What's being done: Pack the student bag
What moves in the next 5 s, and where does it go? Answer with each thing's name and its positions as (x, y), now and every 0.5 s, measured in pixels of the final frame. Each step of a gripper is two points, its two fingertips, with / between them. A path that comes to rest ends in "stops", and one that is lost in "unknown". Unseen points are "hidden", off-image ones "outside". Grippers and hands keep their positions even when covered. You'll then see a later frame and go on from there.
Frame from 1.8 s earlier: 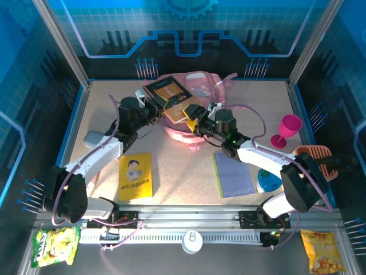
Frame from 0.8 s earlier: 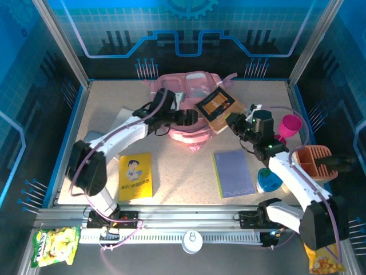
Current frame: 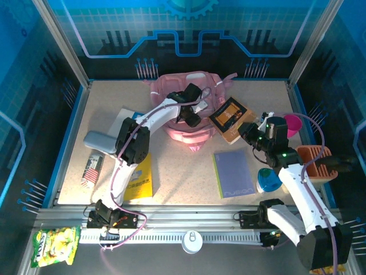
brown and black book: (233, 120) (244, 123) (237, 119) (216, 110) hidden (190, 100) (190, 100) hidden hidden hidden hidden
purple notebook with green spine: (233, 174) (233, 174) (233, 174) (233, 174) (233, 174) (233, 174) (233, 174) (233, 174) (233, 174) (227, 171) (225, 170)
robot's left gripper: (189, 116)/(195, 122) (192, 111)/(193, 112) (191, 94)/(192, 95) (192, 88)/(193, 88) (192, 86)/(193, 86) (188, 83)/(189, 83) (184, 91)/(188, 93) (167, 115)/(185, 115) (172, 143)/(188, 138) (189, 159)/(201, 154) (198, 165)/(207, 161)
robot's right gripper: (240, 126)/(241, 128) (249, 129)/(251, 131) (248, 130)/(249, 132) (221, 119)/(222, 120) (204, 98)/(205, 100) (191, 96)/(194, 104) (199, 121)/(207, 131) (220, 154)/(235, 162) (215, 158)/(228, 166) (212, 152)/(223, 160) (228, 157)/(240, 164)

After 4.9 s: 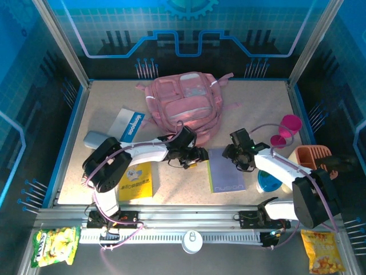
purple notebook with green spine: (225, 170) (222, 170) (222, 170) (224, 169) (225, 168) (219, 162) (215, 159) (206, 146) (190, 126) (181, 112) (183, 110)
robot's left gripper: (197, 165)/(207, 160) (200, 167)/(208, 164) (203, 168)/(210, 164) (206, 165)/(211, 163) (214, 160)/(219, 158) (209, 158)/(214, 157) (202, 160)/(207, 159) (201, 149)/(201, 149) (173, 119)/(173, 118) (173, 113)/(173, 113) (173, 111)/(173, 111)
robot's right gripper: (227, 154)/(239, 162) (224, 163)/(236, 170) (222, 163)/(234, 171) (225, 164)/(236, 171) (229, 166)/(237, 172) (223, 159)/(230, 164) (218, 156)/(225, 160) (222, 148)/(232, 154) (209, 130)/(218, 141) (195, 122)/(200, 133) (196, 118)/(198, 124)

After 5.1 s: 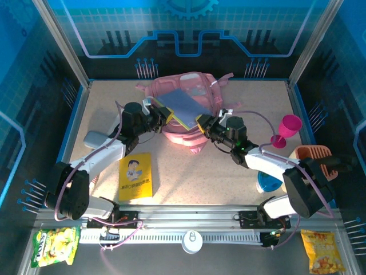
pink backpack: (186, 108) (186, 108) (186, 108) (186, 108) (186, 109) (187, 110) (188, 111) (189, 112) stops
purple notebook with green spine: (183, 109) (200, 106) (214, 111) (229, 117) (241, 121) (239, 121) (229, 124) (210, 117) (202, 108) (200, 107) hidden
robot's left gripper: (173, 112)/(173, 112) (164, 129)/(175, 119) (178, 116)/(196, 120) (182, 116)/(193, 125) (189, 117)/(192, 121) (190, 107)/(191, 108) (191, 97)/(191, 98) (193, 97)/(194, 98) (194, 97)/(195, 97) (191, 94)/(192, 95) (185, 109)/(197, 113)
robot's right gripper: (197, 118)/(198, 122) (213, 114)/(213, 115) (246, 122)/(247, 123) (249, 129)/(249, 129) (249, 128)/(250, 128) (252, 130)/(253, 131) (238, 132)/(239, 132) (218, 121)/(219, 121) (203, 106)/(206, 111) (208, 119)/(216, 128) (222, 129)/(235, 137)

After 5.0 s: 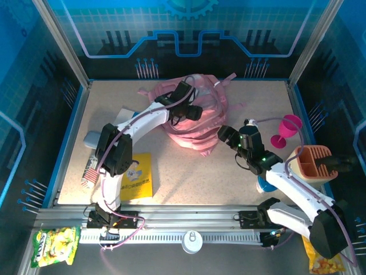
yellow book: (136, 176) (136, 176) (136, 176) (149, 170) (157, 166) (157, 166) (157, 166) (158, 166) (159, 164) (160, 163) (155, 145)
robot's left gripper: (185, 109)/(197, 113) (147, 133)/(167, 131) (136, 172)/(155, 168) (150, 176)/(166, 167) (158, 163)/(171, 153) (137, 167)/(151, 155) (140, 170)/(153, 159) (142, 171)/(154, 160) (148, 163)/(155, 155) (152, 165)/(154, 163) (147, 151)/(148, 149)
robot's right gripper: (222, 129)/(235, 137) (208, 131)/(225, 136) (195, 132)/(212, 136) (193, 132)/(209, 136) (189, 136)/(205, 139) (169, 152)/(183, 151) (169, 160)/(177, 159) (169, 161)/(175, 161) (171, 160)/(176, 160) (172, 160)/(176, 160) (181, 139)/(194, 143)

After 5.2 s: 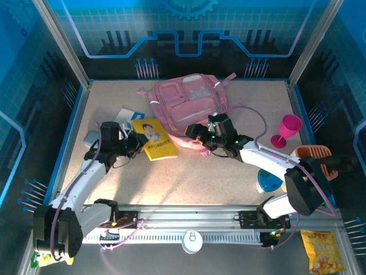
yellow book: (154, 139) (164, 119) (166, 108) (170, 109) (205, 112) (234, 121) (243, 125) (246, 126) (233, 126) (214, 117) (207, 111)
robot's left gripper: (148, 142)/(149, 140) (161, 123)/(161, 121) (162, 112)/(162, 111) (161, 116)/(163, 109) (170, 116)/(183, 110) (189, 118)/(202, 123) (190, 120)/(197, 125) (194, 118)/(194, 118) (192, 100)/(192, 101) stops
robot's right gripper: (187, 132)/(198, 140) (186, 121)/(192, 134) (178, 117)/(181, 130) (178, 117)/(178, 119) (212, 117)/(213, 119) (242, 129)/(244, 130) (245, 132)/(247, 133) (250, 133)/(252, 135) (238, 133)/(240, 135) (216, 124)/(217, 125) (201, 110)/(205, 116)

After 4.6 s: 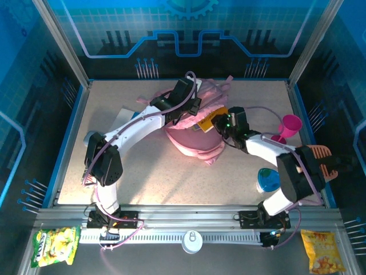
yellow book: (209, 113) (206, 110) (202, 107) hidden hidden hidden hidden hidden hidden hidden hidden
white and blue workbook: (125, 127) (125, 127) (125, 127) (125, 127) (125, 127) (125, 127) (127, 128) (135, 135) (144, 146) (147, 153) (153, 160)
gray-blue pencil case: (102, 142) (102, 142) (102, 142) (102, 142) (102, 142) (102, 142) (103, 143) (108, 148) (113, 156) stops
robot's left gripper: (194, 101)/(194, 101) (193, 100)/(194, 100) (193, 103)/(193, 103) (173, 124)/(188, 124) (137, 130)/(154, 124) (129, 137)/(146, 130) (131, 142)/(147, 134) (137, 149)/(154, 141) (150, 166)/(167, 157) (138, 156)/(155, 148) (144, 164)/(159, 159)
robot's right gripper: (213, 120)/(214, 121) (200, 113)/(206, 121) (218, 121)/(226, 132) (230, 125)/(245, 135) (214, 127)/(231, 135) (212, 127)/(229, 135) (212, 127)/(228, 135) (211, 127)/(227, 135) (209, 127)/(225, 135) (205, 130)/(222, 137) (200, 130)/(217, 136)

